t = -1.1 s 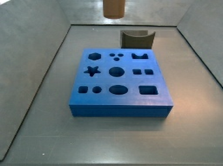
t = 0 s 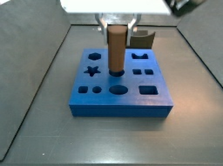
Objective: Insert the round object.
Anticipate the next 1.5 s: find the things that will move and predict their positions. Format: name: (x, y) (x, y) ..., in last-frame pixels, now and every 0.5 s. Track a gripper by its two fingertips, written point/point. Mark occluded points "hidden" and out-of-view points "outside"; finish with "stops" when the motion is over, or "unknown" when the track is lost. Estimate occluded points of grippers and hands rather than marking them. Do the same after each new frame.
brown cylinder peg: (117, 49) (116, 55) (117, 57) (115, 69)
robot gripper: (106, 44)/(128, 45) (105, 51)/(126, 52) (107, 52)/(128, 54) (106, 67)/(124, 69)

